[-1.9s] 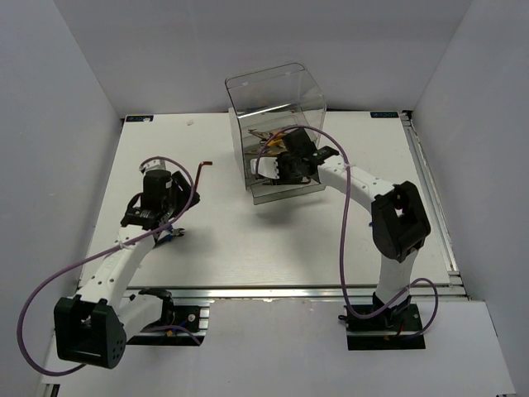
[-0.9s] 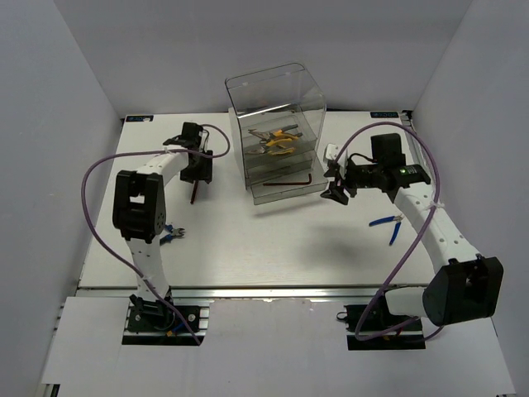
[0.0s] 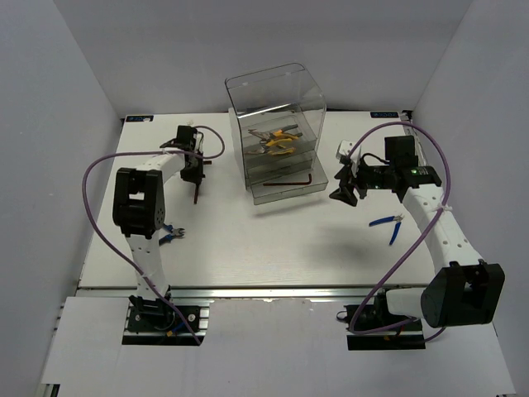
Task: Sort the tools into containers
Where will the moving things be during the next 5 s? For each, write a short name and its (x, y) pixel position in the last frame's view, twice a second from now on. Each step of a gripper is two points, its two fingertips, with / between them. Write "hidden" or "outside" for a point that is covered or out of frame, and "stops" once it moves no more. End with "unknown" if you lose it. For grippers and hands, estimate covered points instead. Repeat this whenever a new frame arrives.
dark red hex key 2: (199, 180) (211, 188) (226, 192) (247, 182) (268, 173) (279, 170) (282, 177) (283, 182) (281, 179) hidden hidden
clear plastic drawer 1: (284, 178) (284, 178) (284, 178) (284, 178) (284, 178) (284, 178) (285, 179) (285, 179) (284, 178) (279, 159) (277, 153)
robot's left gripper: (197, 182)/(198, 182) (197, 196)/(197, 196) (223, 195)/(224, 195) (278, 196)/(278, 196) (291, 172)/(291, 172) (279, 166)/(280, 168) (279, 169)/(283, 174) (277, 161)/(277, 161) (219, 175)/(226, 176) (202, 191)/(217, 187) (207, 193)/(223, 185)
robot's right gripper: (329, 195)/(335, 178) (331, 196)/(336, 178) (337, 182)/(342, 170) (337, 182)/(337, 182) (337, 190)/(338, 189) (335, 195)/(336, 192) (332, 202)/(332, 197) (311, 219)/(311, 218) (294, 202)/(294, 202) (286, 179)/(286, 172) (283, 178)/(285, 166)

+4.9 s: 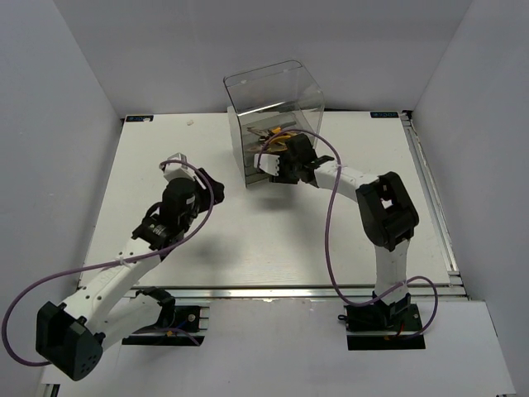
clear plastic drawer 2: (277, 160) (277, 160) (277, 160) (277, 160) (277, 160) (277, 160) (277, 160) (282, 178) (284, 184) stops
robot's left gripper: (204, 191)/(221, 184) (218, 190)/(228, 182) (225, 194)/(233, 185) (213, 194)/(219, 184) (213, 197)/(219, 187) (211, 198)/(218, 187) (211, 198)/(217, 187) (207, 200)/(213, 189) (196, 204)/(202, 191) (184, 212)/(190, 201) (190, 214)/(198, 205)
robot's right gripper: (283, 176)/(284, 164) (290, 184)/(300, 166) (290, 197)/(300, 198) (285, 177)/(289, 183) (281, 169)/(283, 174) (280, 166)/(281, 169) (281, 166)/(281, 167) (289, 192)/(289, 192) (286, 199)/(291, 209) (292, 195)/(303, 184) (370, 209)/(385, 198)

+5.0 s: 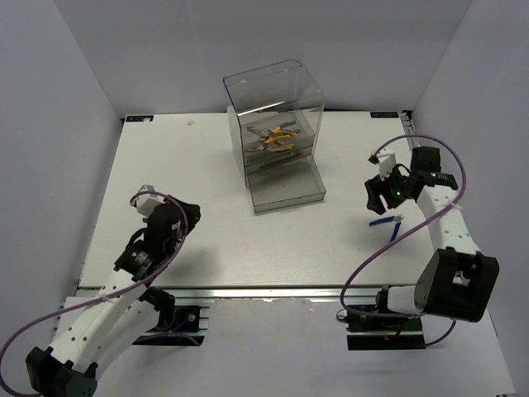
small blue-handled cutters: (389, 227) (389, 227) (388, 226) (387, 225) (382, 222) (356, 203) (330, 184) (307, 174) (294, 177) (293, 184) (293, 184)
robot's left gripper: (189, 213)/(197, 206) (192, 214)/(206, 202) (205, 215)/(219, 203) (209, 213)/(221, 201) (205, 211)/(217, 200) (205, 210)/(217, 199) (203, 209)/(215, 197) (196, 211)/(207, 199) (187, 216)/(199, 203) (178, 206)/(190, 189) (163, 223)/(175, 202)
robot's right gripper: (367, 206)/(381, 195) (387, 239)/(408, 233) (388, 233)/(409, 230) (386, 239)/(401, 239) (396, 237)/(397, 237) (395, 226)/(397, 225) (368, 193)/(369, 192) (304, 155)/(304, 153) (299, 159)/(299, 157) (301, 180)/(299, 170) (304, 173)/(307, 148)

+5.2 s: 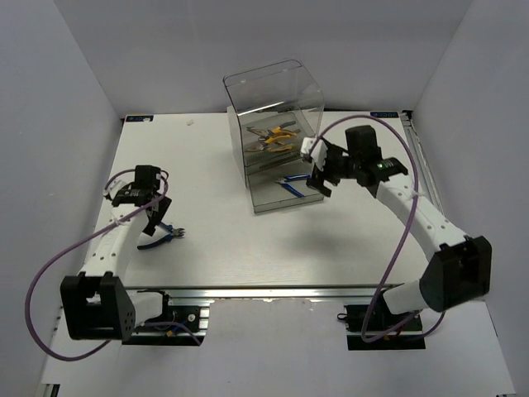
blue and black pliers: (161, 234) (161, 234) (161, 234) (183, 225) (206, 217) (253, 210) (283, 189) (295, 184) stops
robot's left gripper: (152, 227)/(162, 210) (156, 229)/(164, 219) (159, 229)/(165, 222) (164, 227)/(166, 225) (193, 205)/(195, 204) (260, 203)/(262, 203) (290, 187)/(292, 189) (291, 187)/(292, 189) (285, 182)/(286, 187) (287, 171)/(290, 186) (250, 172)/(256, 175)
robot's right gripper: (307, 186)/(313, 160) (313, 204)/(322, 180) (313, 204)/(321, 181) (314, 205)/(323, 182) (318, 196)/(330, 172) (332, 182)/(333, 182) (346, 178)/(347, 176) (347, 184)/(348, 182) (345, 195)/(347, 190) (342, 211)/(345, 199) (329, 229)/(329, 229)

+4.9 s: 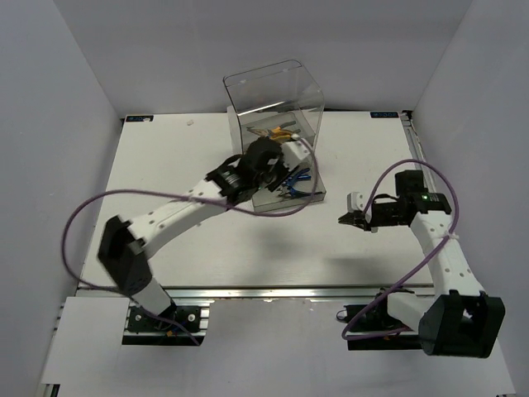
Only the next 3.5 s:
clear plastic drawer 2: (284, 186) (284, 186) (285, 184) (279, 167) (277, 160) stops
robot's left gripper: (274, 164)/(282, 173) (209, 184)/(216, 183) (202, 186)/(214, 182) (200, 191)/(215, 185) (197, 196)/(214, 188) (201, 195)/(222, 184) (201, 179)/(225, 172) (198, 181)/(222, 175)
robot's right gripper: (338, 221)/(338, 220) (308, 221)/(308, 221) (297, 204)/(297, 204) (286, 183)/(286, 181) (284, 177)/(287, 168) (294, 174)/(306, 155) (346, 158)/(371, 142) (355, 181)/(382, 171)

